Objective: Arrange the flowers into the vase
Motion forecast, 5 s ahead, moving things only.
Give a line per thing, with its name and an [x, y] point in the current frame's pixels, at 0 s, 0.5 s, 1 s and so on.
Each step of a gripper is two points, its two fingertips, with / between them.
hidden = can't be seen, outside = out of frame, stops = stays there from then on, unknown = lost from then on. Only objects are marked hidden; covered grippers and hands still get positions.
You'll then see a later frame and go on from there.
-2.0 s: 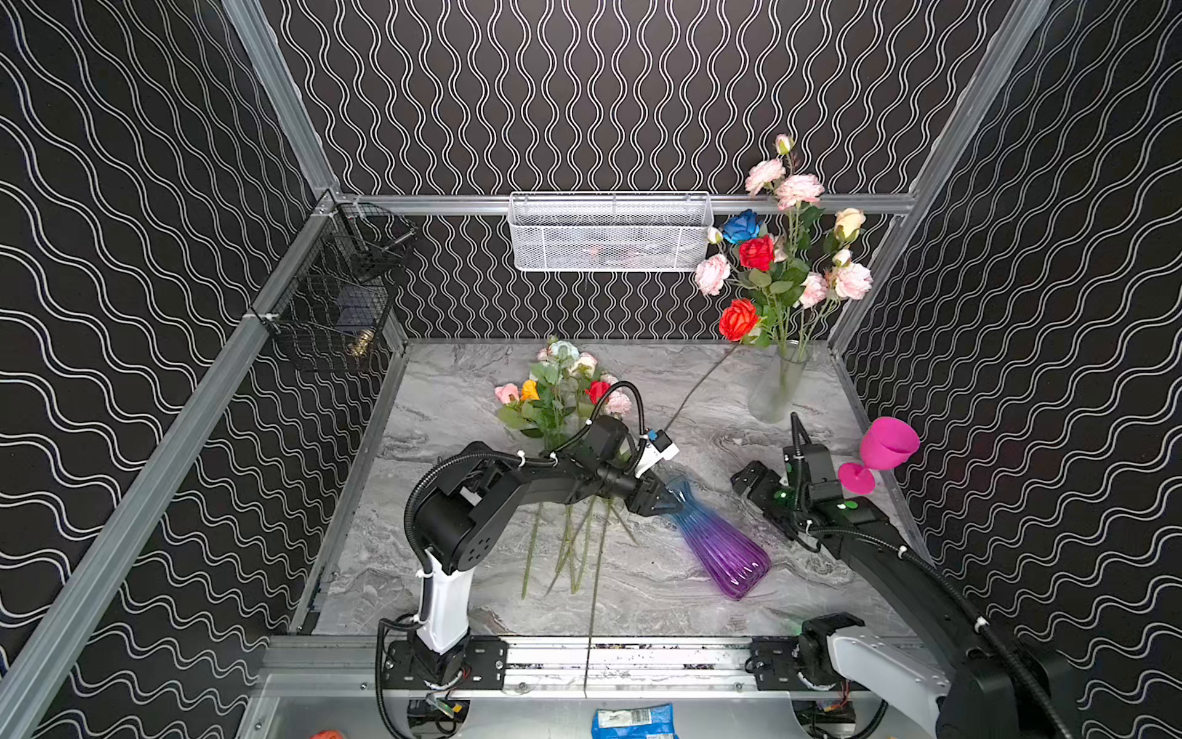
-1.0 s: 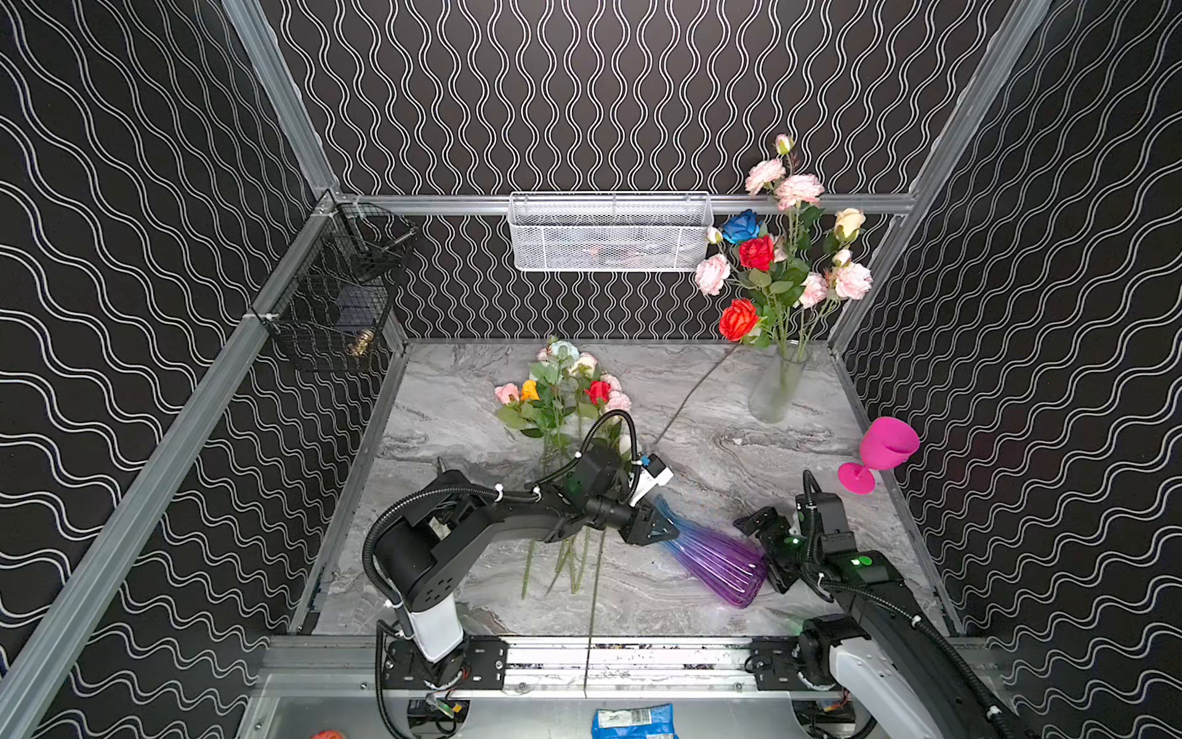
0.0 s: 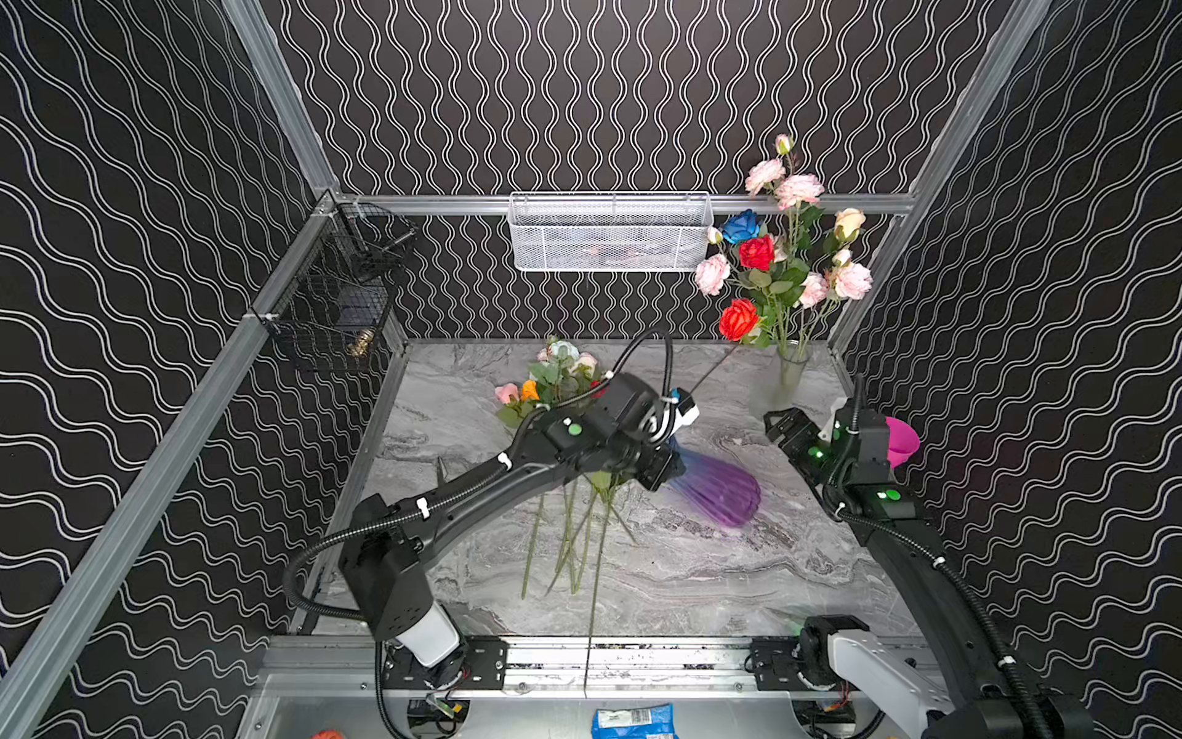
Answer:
pale blue flower spray: [561, 410] [561, 410] [561, 410] [561, 410] [561, 410] [561, 410] [561, 407] [560, 381] [590, 312] [647, 205] [731, 153]
robot's left gripper: [682, 467]/[685, 469] [704, 450]/[706, 454] [704, 475]/[705, 480] [704, 464]/[705, 493] [694, 411]/[706, 457] [525, 403]/[549, 405] [550, 435]/[566, 433] [568, 432]/[569, 431] [565, 413]/[566, 413] [644, 343]/[645, 344] [716, 305]/[717, 307]
robot's right gripper: [766, 417]/[794, 445] [783, 405]/[814, 432] [788, 417]/[817, 445] [783, 420]/[813, 447] [783, 419]/[812, 444] [771, 440]/[792, 457] [761, 449]/[782, 464] [763, 448]/[783, 462] [760, 445]/[781, 460] [748, 473]/[769, 490] [744, 469]/[765, 487]

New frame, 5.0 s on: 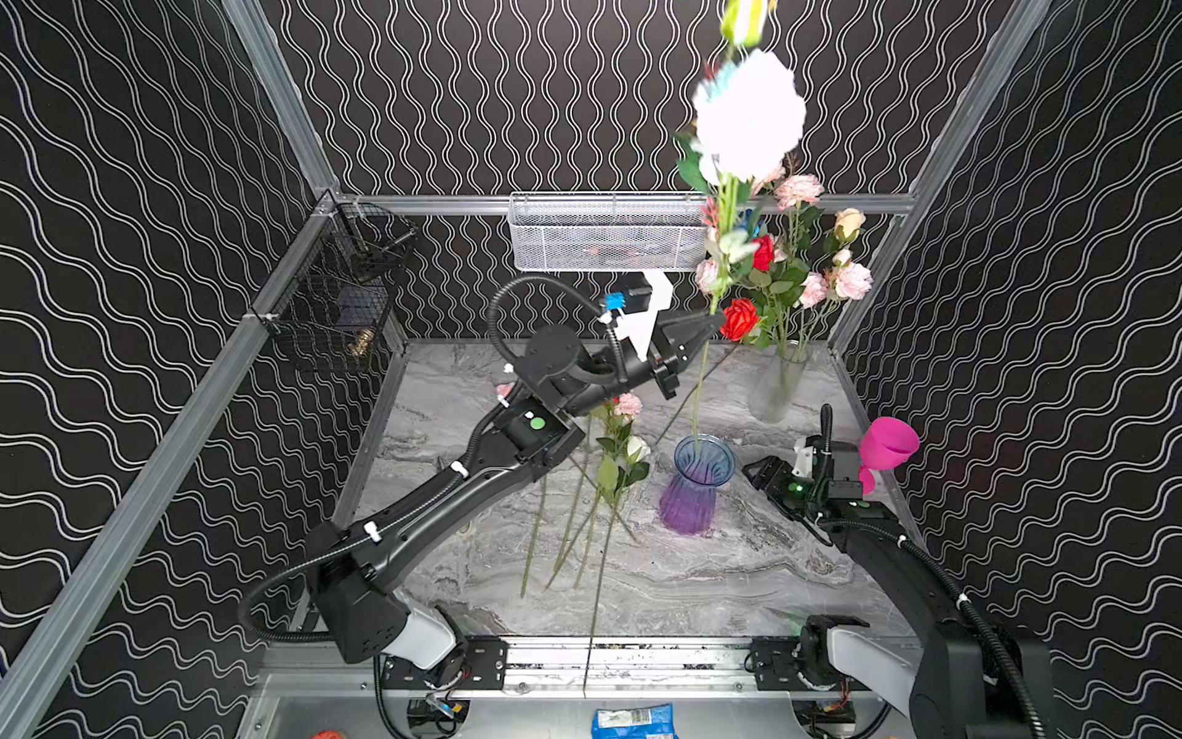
pale blue flower spray: [741, 157] [805, 318] [837, 347] [824, 333] [824, 333] [835, 338] stops
pale pink flower spray: [584, 406] [584, 406] [584, 406] [584, 406] [584, 406] [584, 406] [580, 387] [577, 332] [582, 266] [625, 224] [693, 198]
robot's left gripper: [720, 312]/[721, 313] [744, 407]/[745, 409] [731, 416]/[740, 428] [710, 418]/[720, 430] [540, 400]/[564, 397] [580, 429]/[595, 429] [595, 422]/[596, 422] [572, 406]/[574, 407] [608, 384]/[609, 385] [639, 322]/[640, 323] [700, 293]/[702, 295]
robot's right gripper: [744, 469]/[765, 487] [740, 468]/[760, 486] [744, 442]/[765, 458] [740, 437]/[761, 453] [740, 449]/[763, 464] [737, 456]/[759, 471] stops

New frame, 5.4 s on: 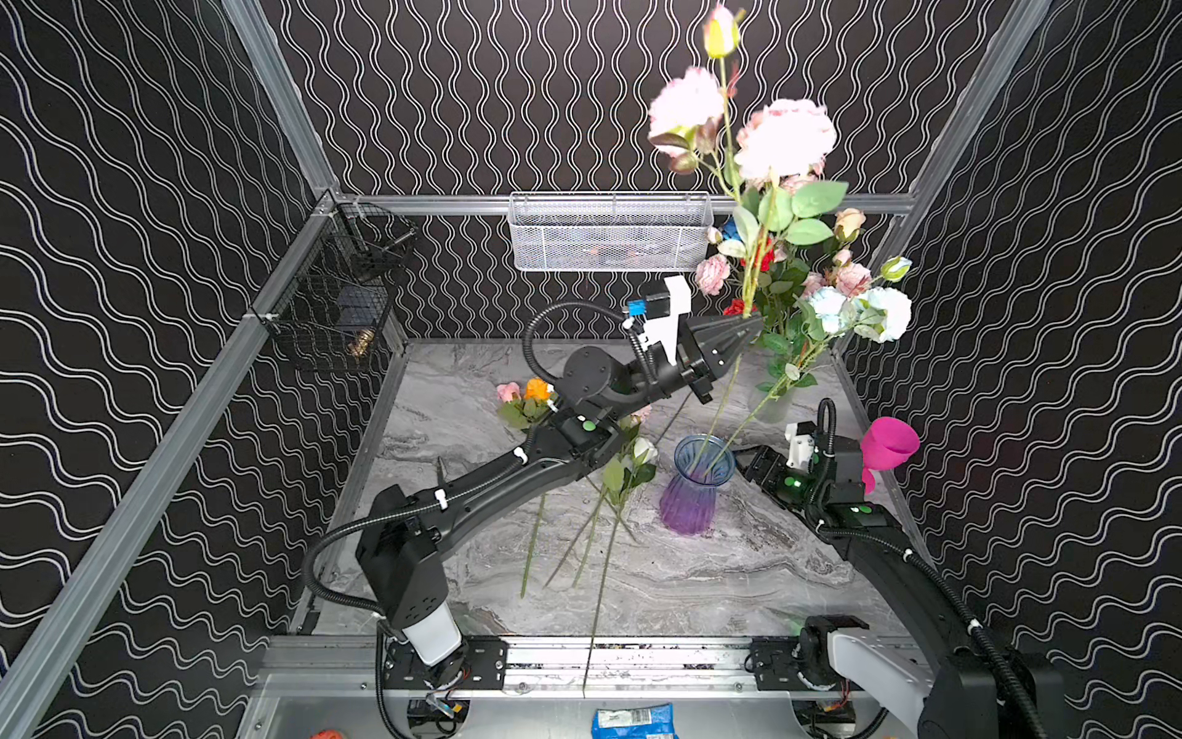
pale blue flower spray: [833, 336] [833, 336] [833, 336] [833, 336] [831, 334] [831, 334] [831, 334] [831, 334] [831, 334] [824, 327] [821, 311]
pale pink flower spray: [748, 177] [761, 296] [678, 334] [606, 375] [595, 375] [585, 368] [590, 360] [594, 353] [596, 351] [621, 325] [642, 305]
robot's left gripper: [756, 313]/[757, 315] [747, 389]/[748, 391] [706, 409]/[723, 433] [675, 393]/[707, 431] [651, 405]/[689, 449] [628, 438]/[665, 479] [620, 475]/[652, 511] [596, 494]/[628, 520] stops
robot's right gripper: [731, 456]/[753, 472] [729, 460]/[751, 476] [731, 452]/[752, 468] [732, 449]/[754, 465] [735, 440]/[757, 456] [738, 440]/[761, 455] [759, 453]/[777, 465] [742, 450]/[757, 460] [723, 453]/[739, 461] [722, 454]/[725, 455] [730, 448]/[733, 449]

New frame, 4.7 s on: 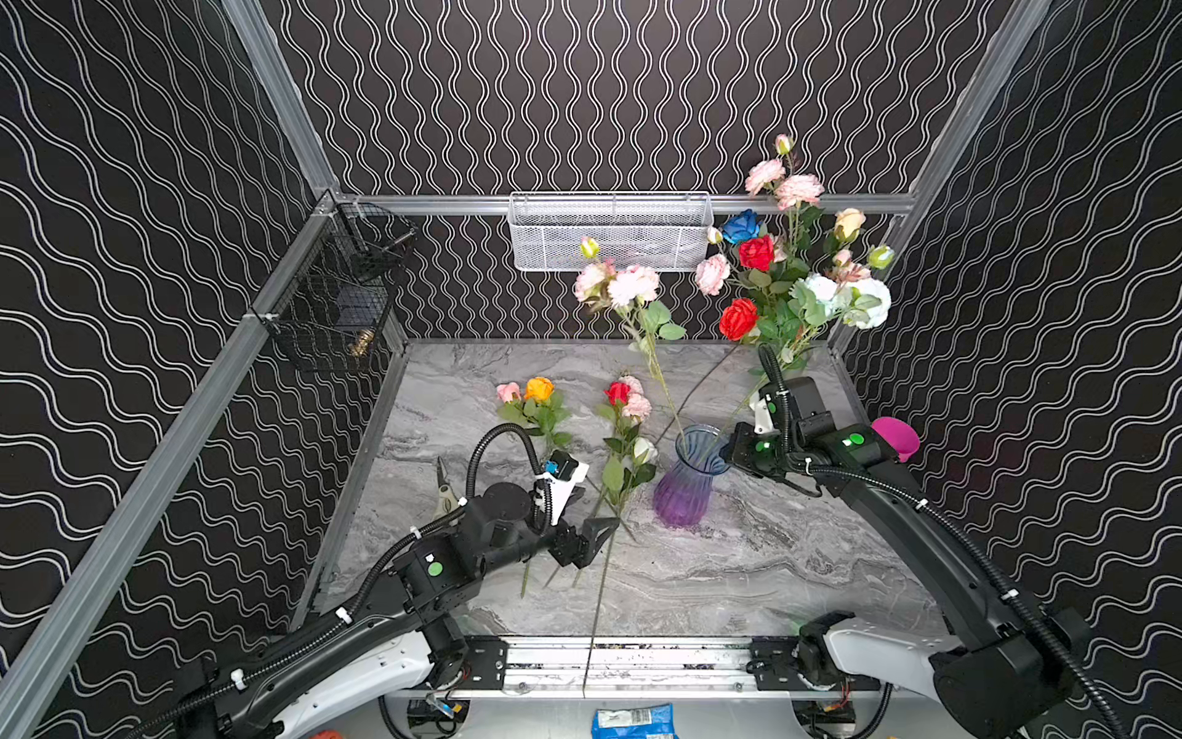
blue and purple glass vase: [691, 477] [711, 467] [723, 447] stops
pale blue flower spray: [820, 323] [822, 301] [852, 300] [856, 295] [865, 302] [874, 314] stops
pale pink flower spray: [635, 310] [648, 301] [661, 293] [671, 288] [663, 291] stops
white rose: [621, 503] [621, 503] [621, 503] [621, 503] [621, 503] [621, 503] [627, 503] [623, 469] [649, 413] [606, 354] [588, 351]
robot's left gripper: [586, 493]/[619, 520] [587, 494]/[620, 522] [587, 492]/[622, 523] [569, 484]/[614, 505] [581, 506]/[610, 518] [612, 530]/[629, 539] [622, 524]/[623, 525] [614, 494]/[614, 494] [648, 461]/[648, 462] [615, 411]/[616, 411] [605, 413]/[605, 413]
robot's right gripper: [722, 452]/[725, 453] [741, 442]/[744, 443] [757, 421]/[760, 422] [753, 423]/[764, 427] [765, 419]/[788, 427] [779, 447]/[799, 455] [770, 448]/[784, 453] [773, 426]/[785, 427] [718, 420]/[725, 414] [641, 458]/[648, 444] [595, 448]/[601, 438]

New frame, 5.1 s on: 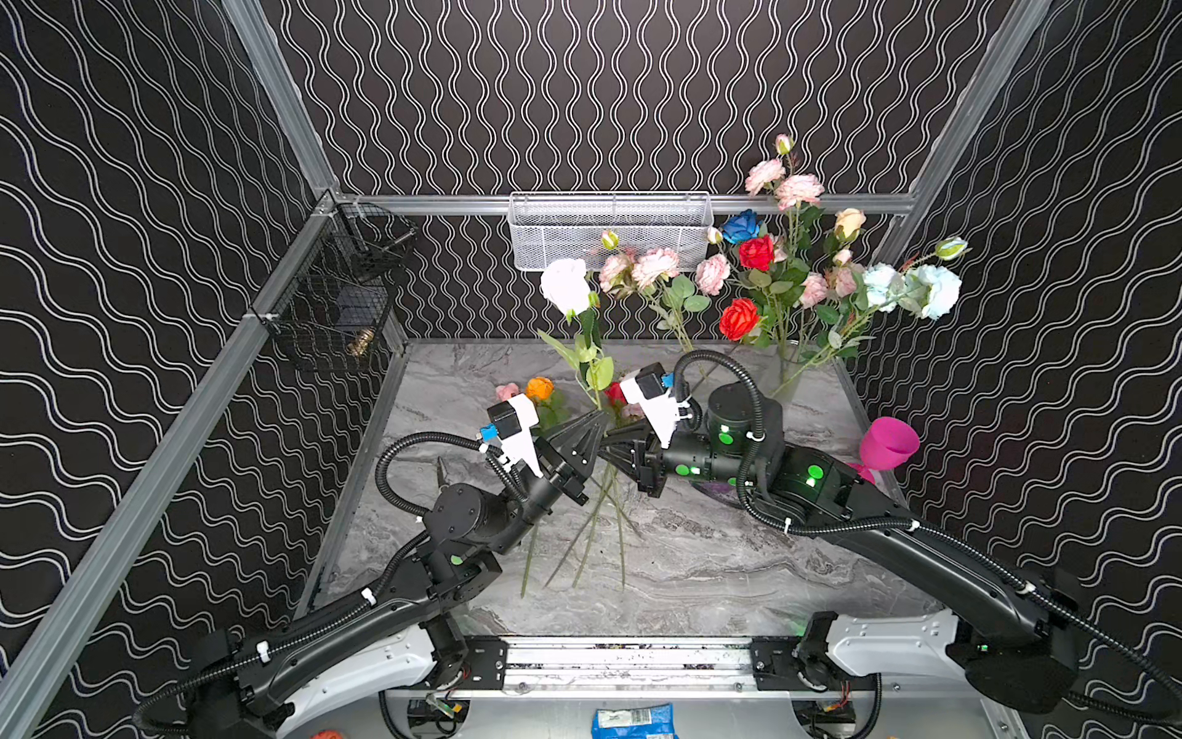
white rose: [585, 351] [653, 299] [720, 246] [787, 194] [729, 286] [714, 321] stops
yellow rose: [543, 443] [543, 443] [543, 443] [543, 443] [543, 443] [543, 443] [543, 443] [553, 435] [553, 408] [530, 364] [526, 336]
robot's left gripper: [604, 413]/[604, 413] [526, 411]/[558, 431] [484, 461]/[517, 455] [494, 471]/[527, 465] [498, 482]/[532, 477] [519, 483]/[556, 481] [533, 457]/[556, 448] [557, 467]/[557, 467] [564, 453]/[565, 453] [556, 421]/[557, 421] [557, 410]/[558, 410]
robot's right gripper: [592, 446]/[595, 441] [603, 431]/[604, 430] [711, 316]/[713, 315] [771, 287]/[772, 286] [738, 337]/[758, 337] [748, 340]/[768, 340] [718, 404]/[729, 403] [714, 403]/[721, 402] [709, 397]/[719, 395] [597, 445]/[611, 430] [556, 473]/[570, 453]

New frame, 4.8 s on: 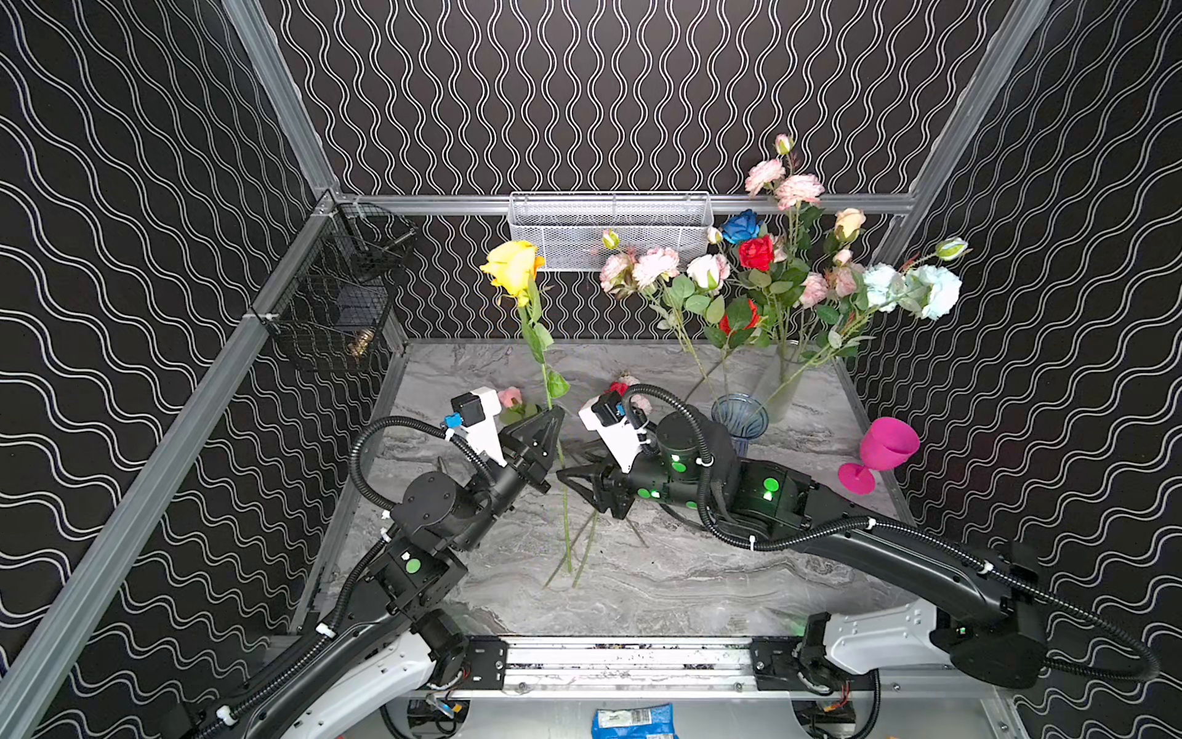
yellow rose: [532, 334] [517, 338] [604, 275] [776, 192] [839, 187] [781, 257] [798, 272] [815, 331] stops
robot's left gripper: [559, 408]/[560, 409] [551, 413]/[552, 413] [482, 439]/[510, 437] [455, 500]/[485, 475] [467, 503]/[498, 476] [479, 498]/[508, 475] [492, 491]/[523, 471] [495, 490]/[526, 471] [515, 488]/[548, 471] [519, 477]/[549, 458] [540, 444]/[564, 429]
robot's right gripper: [562, 472]/[578, 450] [552, 459]/[552, 458] [596, 421]/[597, 420] [713, 342]/[715, 341] [781, 318]/[783, 318] [751, 364]/[752, 364] [743, 374]/[754, 373] [732, 375]/[746, 373] [710, 363]/[726, 360] [667, 392]/[686, 383] [673, 420]/[692, 411]

